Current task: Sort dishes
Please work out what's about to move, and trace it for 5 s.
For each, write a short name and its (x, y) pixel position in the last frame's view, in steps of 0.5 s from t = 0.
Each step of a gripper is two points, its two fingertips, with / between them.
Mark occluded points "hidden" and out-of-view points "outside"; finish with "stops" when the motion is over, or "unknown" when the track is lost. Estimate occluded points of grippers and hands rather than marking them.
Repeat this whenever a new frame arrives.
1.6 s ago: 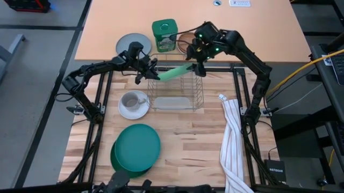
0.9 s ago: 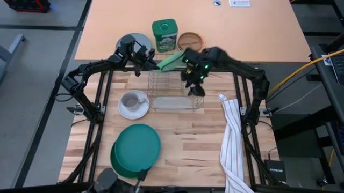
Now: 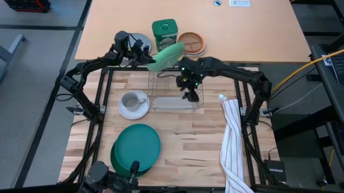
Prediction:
light green plate: (166, 57) (166, 58) (167, 60) (172, 66) (173, 68) (173, 67) (175, 62) (178, 58) (179, 56) (179, 55) (180, 58)
robot's left gripper: (156, 62)/(156, 62) (154, 60)/(154, 60) (150, 65)/(150, 65) (152, 72)/(152, 72) (153, 74)/(153, 74) (152, 73)/(152, 73) (159, 62)/(156, 65) (150, 49)/(147, 56) (130, 38)/(129, 44) (134, 69)/(134, 69) (155, 83)/(155, 83)
robot's right gripper: (182, 98)/(181, 91) (185, 64)/(186, 55) (190, 52)/(189, 43) (191, 55)/(190, 47) (192, 65)/(190, 58) (191, 65)/(190, 63) stops

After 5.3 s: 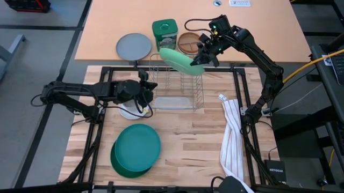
light green plate: (182, 62) (175, 39) (171, 26) (171, 31) (173, 42) (172, 51) (170, 58) (169, 64) (168, 64) (167, 63) (164, 57)
robot's left gripper: (157, 84)/(157, 84) (156, 82)/(156, 83) (150, 58)/(152, 63) (147, 45)/(150, 49) (146, 50)/(146, 53) (145, 53)/(145, 56) (142, 66)/(140, 69) (144, 72)/(142, 75) (143, 75)/(143, 75) stops
robot's right gripper: (190, 64)/(190, 64) (183, 40)/(183, 39) (186, 24)/(186, 24) (187, 28)/(186, 28) (191, 42)/(191, 42) (192, 55)/(192, 55) (193, 58)/(193, 58) (192, 59)/(192, 59) (192, 59)/(191, 58) (193, 57)/(189, 55) (196, 36)/(193, 34)

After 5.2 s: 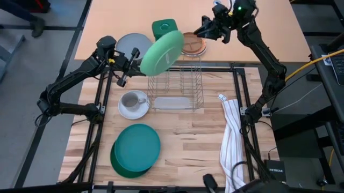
light green plate: (162, 53) (163, 52) (166, 56) (167, 58) (169, 62) (172, 66) (172, 57) (171, 61) stops
wire dish rack: (176, 86) (176, 86) (176, 86) (177, 86) (181, 88) (185, 90) stops
robot's left gripper: (146, 74)/(146, 74) (149, 71)/(149, 71) (153, 72)/(153, 72) (153, 72)/(153, 72) (152, 74)/(152, 74) (157, 78)/(157, 78) (158, 70)/(158, 70) (158, 72)/(158, 72) (157, 77)/(157, 77) (158, 80)/(158, 80) (160, 76)/(160, 76)
robot's right gripper: (196, 36)/(193, 34) (185, 86)/(184, 83) (190, 108)/(190, 105) (205, 110)/(205, 107) (218, 105)/(218, 101) (217, 109)/(217, 105) (217, 109)/(216, 105) (217, 107)/(216, 103) (217, 106)/(217, 102) (216, 102)/(216, 98) (186, 107)/(186, 103)

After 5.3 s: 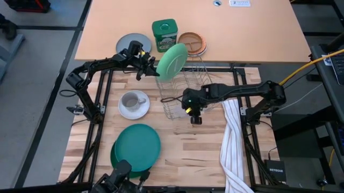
wire dish rack: (186, 90) (190, 91) stops
robot's left gripper: (160, 76)/(160, 76) (160, 76)/(160, 76) (160, 77)/(160, 77) (163, 76)/(163, 76) (163, 76)/(163, 77) (165, 81)/(164, 82) (165, 81)/(164, 82) (164, 81)/(163, 85) stops
robot's right gripper: (188, 114)/(187, 110) (203, 118)/(203, 114) (211, 116)/(210, 113) (211, 117)/(210, 113) (214, 117)/(213, 113) (211, 116)/(210, 112) (209, 118)/(208, 114) stops

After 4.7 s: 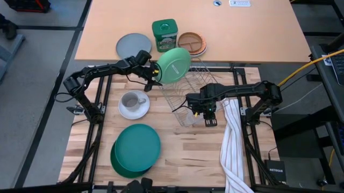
light green plate: (173, 65) (173, 66) (171, 60) (167, 53) (163, 45) (158, 36) (160, 39) (165, 50) (166, 55) (167, 58) (166, 59)
robot's left gripper: (163, 81)/(162, 86) (163, 83)/(163, 83) (163, 81)/(163, 81) (161, 74)/(161, 75) (156, 63)/(156, 63) (147, 51)/(148, 51) (147, 51)/(147, 51) (149, 60)/(149, 60) (148, 63)/(148, 63) (150, 66)/(150, 66) (150, 66)/(150, 67)
robot's right gripper: (207, 118)/(207, 114) (207, 118)/(207, 114) (207, 119)/(207, 115) (202, 113)/(201, 110) (193, 69)/(195, 64) (201, 29)/(205, 28) (184, 31)/(186, 33) (183, 41)/(186, 43) (186, 45)/(189, 47) (187, 49)/(190, 50) (186, 54)/(189, 55)

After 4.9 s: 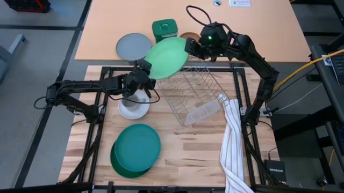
light green plate: (167, 58) (166, 61) (168, 61) (169, 63) (171, 65) (177, 65) (179, 64) (179, 66) (177, 68) (176, 68) (175, 69)
robot's left gripper: (150, 66)/(150, 66) (150, 68)/(150, 69) (150, 68)/(150, 71) (149, 71)/(149, 75) (149, 73)/(150, 77) (150, 75)/(150, 79) (150, 69)/(153, 73) (154, 49)/(157, 52) (157, 51)/(160, 55) stops
robot's right gripper: (187, 51)/(190, 52) (186, 55)/(187, 55) (188, 52)/(188, 52) (187, 49)/(187, 49) (186, 49)/(187, 49) (190, 48)/(190, 48) (190, 45)/(190, 45) (189, 46)/(189, 46) (187, 49)/(187, 48) stops

